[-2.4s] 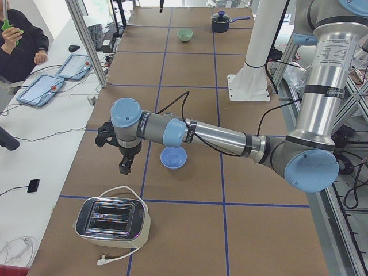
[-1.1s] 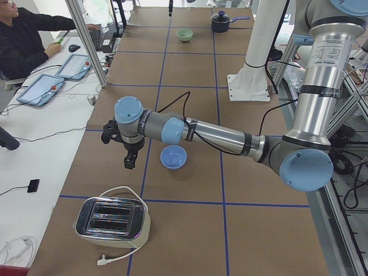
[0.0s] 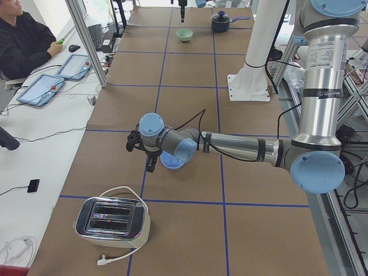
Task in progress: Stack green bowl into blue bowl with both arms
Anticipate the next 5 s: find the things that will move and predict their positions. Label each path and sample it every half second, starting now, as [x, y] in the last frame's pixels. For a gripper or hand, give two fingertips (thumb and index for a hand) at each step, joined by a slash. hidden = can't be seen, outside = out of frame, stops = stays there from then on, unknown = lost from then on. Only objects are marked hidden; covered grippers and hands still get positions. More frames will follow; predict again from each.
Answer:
blue bowl: [174, 158] [174, 158] [174, 158] [174, 158] [173, 157] [170, 151] [167, 146] [165, 129] [165, 109] [167, 102] [169, 95]
green-handled tool: [63, 39] [62, 39] [60, 39] [59, 38] stops
hand on the left: [58, 42]/[63, 45] [57, 43]/[62, 44] [57, 43]/[61, 43] [56, 43]/[60, 42] [55, 42]/[59, 42] [54, 41]/[59, 42] [53, 40]/[58, 41] [53, 40]/[58, 41] [53, 40]/[58, 41] stops
robot's left gripper: [152, 169]/[158, 152] [157, 172]/[162, 156] [158, 176]/[164, 161] [161, 174]/[166, 160] [164, 172]/[168, 161] [166, 167]/[167, 166] [164, 160]/[164, 159] [160, 134]/[160, 134] [165, 115]/[165, 114] [168, 103]/[168, 103] [170, 99]/[170, 98]
robot's right gripper: [182, 22]/[182, 18] [184, 23]/[184, 19] [184, 24]/[184, 19] [184, 24]/[184, 19] [184, 24]/[184, 19] [184, 24]/[184, 19] [184, 25]/[184, 20] [185, 28]/[185, 23] [183, 30]/[183, 25] [182, 31]/[182, 26] [183, 32]/[183, 29]

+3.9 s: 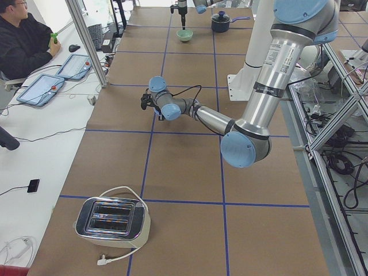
blue bowl: [164, 111] [167, 104] [169, 96] [171, 89] [171, 86] [171, 84] [174, 84] [176, 83] hidden hidden hidden
green bowl: [185, 35] [184, 35] [184, 35] [184, 35] [180, 35] [176, 36] [173, 35] [170, 34] [168, 35] [166, 39] [164, 42]
robot's left gripper: [164, 119]/[164, 118] [168, 106]/[168, 105] [169, 99]/[169, 99] [171, 97]/[171, 97] [172, 95]/[172, 94] [172, 92]/[172, 91] [175, 90]/[175, 89] [178, 91]/[178, 90] [178, 92]/[178, 89] [174, 95]/[175, 84] [164, 106]/[167, 94]
robot's right gripper: [183, 30]/[183, 25] [182, 31]/[182, 26] [183, 31]/[182, 28] [183, 31]/[183, 31] [181, 32]/[181, 32] [174, 32]/[174, 32] [170, 30]/[170, 30] [169, 29]/[169, 29] [168, 29]/[168, 29] [166, 30]/[166, 29] [166, 38]/[166, 37]

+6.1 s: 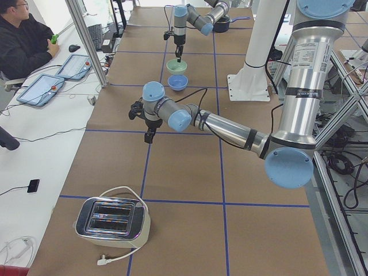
green bowl: [177, 67] [181, 72] [181, 75] [181, 76] [178, 76] [175, 77] [174, 78] [175, 78] [177, 79] stops
hand on the left: [49, 40]/[57, 44] [55, 42]/[61, 45] stops
robot's right gripper: [178, 62]/[178, 62] [182, 67]/[182, 67] [182, 71]/[182, 70] [182, 71]/[182, 71] [179, 71]/[179, 71] [176, 71]/[176, 71] [175, 73]/[175, 73] [176, 73]/[176, 73] [178, 74]/[178, 73] [178, 73]/[179, 72] [174, 70]/[177, 66]

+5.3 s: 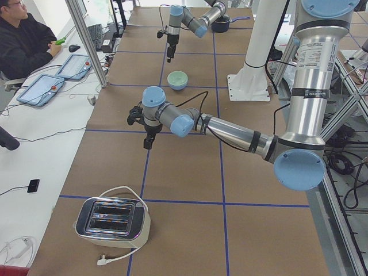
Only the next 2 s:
robot's left gripper: [149, 148]/[157, 133] [144, 155]/[152, 140] [140, 166]/[149, 149] [138, 168]/[148, 151] [136, 172]/[147, 156]
robot's right gripper: [168, 63]/[171, 59] [160, 44]/[162, 40] [161, 25]/[162, 22] [167, 16]/[167, 12] [169, 12]/[170, 9]

